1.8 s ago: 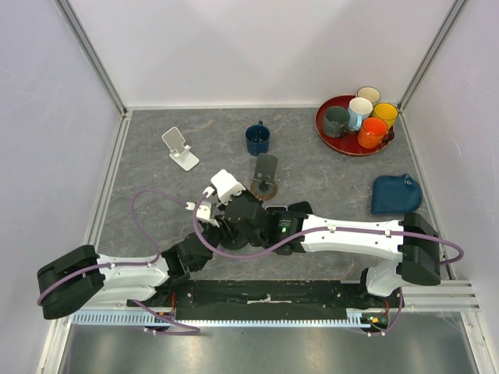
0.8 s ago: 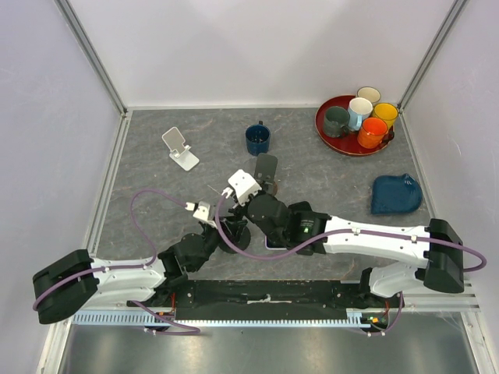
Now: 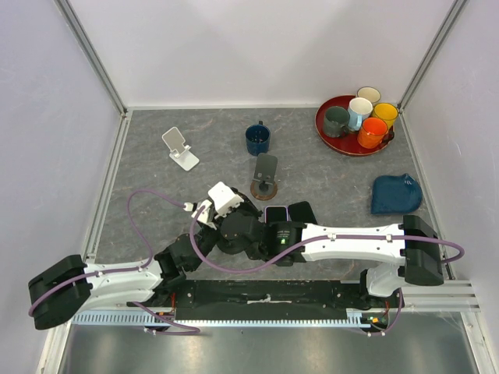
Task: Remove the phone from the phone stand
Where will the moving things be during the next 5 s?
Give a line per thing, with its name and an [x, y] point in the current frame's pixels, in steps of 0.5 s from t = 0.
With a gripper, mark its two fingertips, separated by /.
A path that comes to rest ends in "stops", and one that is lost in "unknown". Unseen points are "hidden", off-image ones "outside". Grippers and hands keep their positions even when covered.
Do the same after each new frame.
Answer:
robot's left gripper: [231, 211]/[244, 216] [231, 211]/[243, 216] [232, 212]/[243, 217] [234, 212]/[244, 216] [242, 216]/[243, 217] [238, 215]/[243, 218] [238, 216]/[243, 218] [240, 216]/[244, 219] [233, 213]/[246, 219] [239, 218]/[242, 220] [241, 218]/[244, 220]
robot's right gripper: [233, 201]/[236, 198] [232, 201]/[235, 198] [235, 199]/[237, 195] [239, 195]/[242, 192] [240, 192]/[244, 191] [238, 196]/[241, 194] [235, 195]/[238, 192] [234, 198]/[237, 195] [236, 200]/[239, 198] stops

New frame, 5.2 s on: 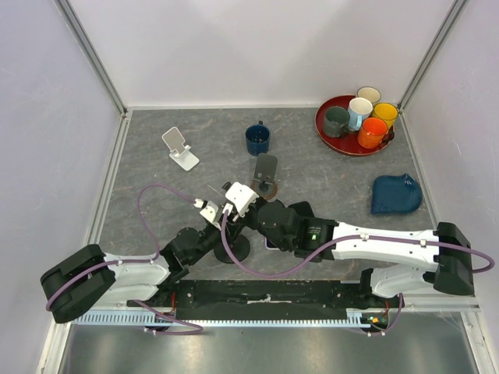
black round-base clamp phone stand: [232, 225] [232, 225] [225, 225] [225, 227] [225, 229] [225, 229] [228, 229] [236, 230] [240, 226] [244, 222] [248, 219]
robot's left gripper: [243, 217]/[246, 219] [245, 218]/[248, 220] [237, 219]/[240, 220] [238, 222]/[241, 224] [241, 225]/[243, 227] [241, 224]/[244, 226] [242, 224]/[244, 226] [238, 212]/[251, 223] [232, 214]/[244, 222] [249, 225]/[249, 225] [252, 218]/[253, 218]
robot's right gripper: [237, 200]/[239, 197] [239, 202]/[244, 195] [245, 202]/[270, 178] [252, 223]/[273, 200] [242, 215]/[263, 197] [235, 194]/[254, 184] [239, 193]/[242, 191] [240, 196]/[242, 195] [238, 199]/[240, 197] [242, 198]/[244, 196] [252, 197]/[254, 196]

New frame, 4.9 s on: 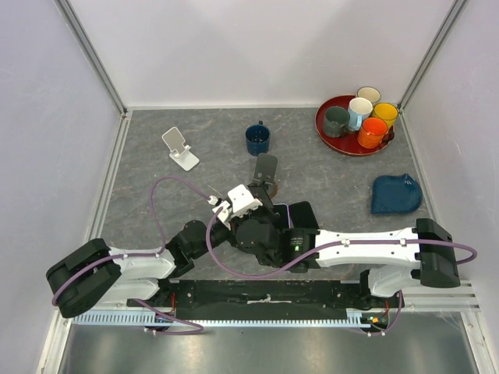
black round-base clamp phone stand: [249, 220] [243, 217] [233, 216] [227, 222] [223, 225] [221, 226] [219, 227] [219, 226] [219, 226] [229, 225] [238, 229]
robot's left gripper: [253, 218]/[253, 218] [244, 213]/[245, 214] [227, 207]/[236, 212] [225, 214]/[231, 217] [228, 220]/[230, 222] [232, 224]/[234, 226] [232, 223]/[234, 225] [231, 223]/[234, 225] [231, 223]/[234, 225] [224, 210]/[239, 221] [218, 203]/[232, 211]
robot's right gripper: [251, 197]/[254, 196] [248, 196]/[250, 194] [238, 193]/[240, 192] [226, 195]/[228, 193] [214, 207]/[239, 189] [252, 188]/[278, 168] [222, 194]/[244, 176] [230, 197]/[243, 185] [233, 193]/[235, 191] [242, 194]/[244, 191] [246, 205]/[248, 202]

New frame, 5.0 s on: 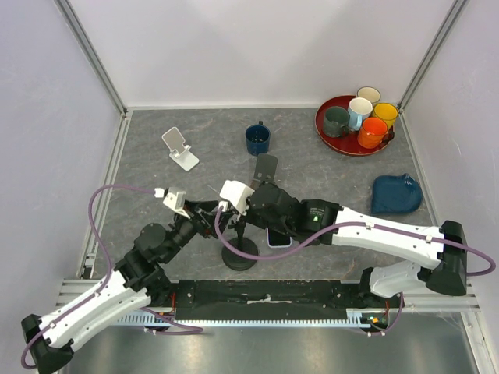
robot's left gripper: [219, 201]/[233, 209] [214, 202]/[227, 203] [224, 204]/[234, 201] [225, 207]/[233, 203] [219, 214]/[229, 208] [223, 216]/[227, 210] [222, 218]/[223, 211] [220, 229]/[220, 229] [214, 226]/[216, 221] [199, 217]/[204, 210] [215, 220]/[227, 222]
robot's right gripper: [246, 207]/[247, 204] [243, 214]/[244, 211] [241, 217]/[242, 214] [240, 217]/[241, 214] [236, 220]/[237, 217] [236, 220]/[237, 217] [235, 222]/[237, 219] [243, 213]/[246, 211] stops

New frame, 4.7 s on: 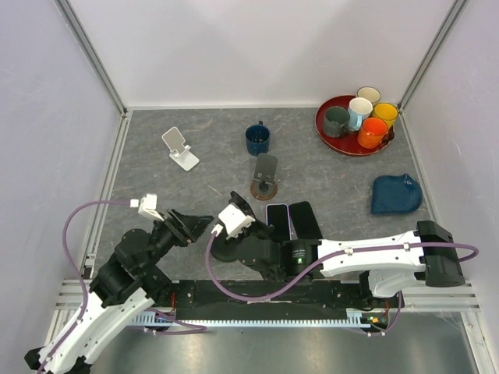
black round-base clamp phone stand: [232, 228] [230, 232] [232, 235] [233, 237] [231, 239] [229, 237] [238, 234] [243, 235] [240, 235] stops
robot's left gripper: [202, 219]/[212, 216] [221, 219]/[233, 224] [233, 223]/[242, 230] [238, 224]/[244, 229] [236, 225]/[241, 230] [234, 225]/[239, 228] [208, 213]/[222, 215] [212, 210]/[231, 204] [220, 213]/[237, 205] [221, 211]/[231, 199] [229, 208]/[236, 200]

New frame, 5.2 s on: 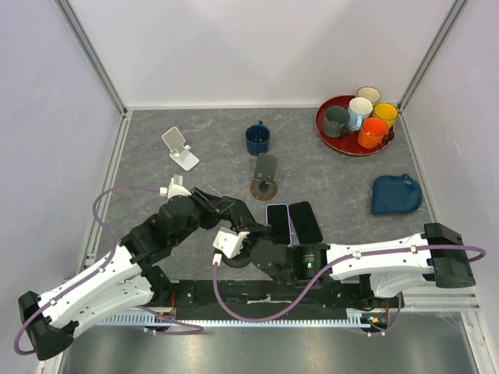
black round-base clamp phone stand: [237, 233] [237, 232] [238, 224] [243, 225] [244, 228] [237, 228] [238, 221] [236, 220] [230, 220] [232, 224] [236, 231]
robot's left gripper: [231, 205]/[234, 201] [228, 208]/[229, 202] [222, 209]/[222, 208] [214, 211]/[230, 208] [224, 227]/[239, 233] [240, 225]/[245, 229] [245, 216]/[248, 218] [241, 216]/[244, 218] [231, 216]/[234, 217] [238, 224]/[240, 226] [243, 231]/[244, 233]
robot's right gripper: [240, 219]/[241, 216] [239, 220]/[241, 218] [252, 209]/[255, 207] [250, 208]/[252, 206] [248, 210]/[251, 207] [244, 210]/[247, 207] [252, 202]/[255, 200] [250, 201]/[254, 199] [246, 208]/[264, 186] [263, 225]/[271, 193] [259, 232]/[264, 207]

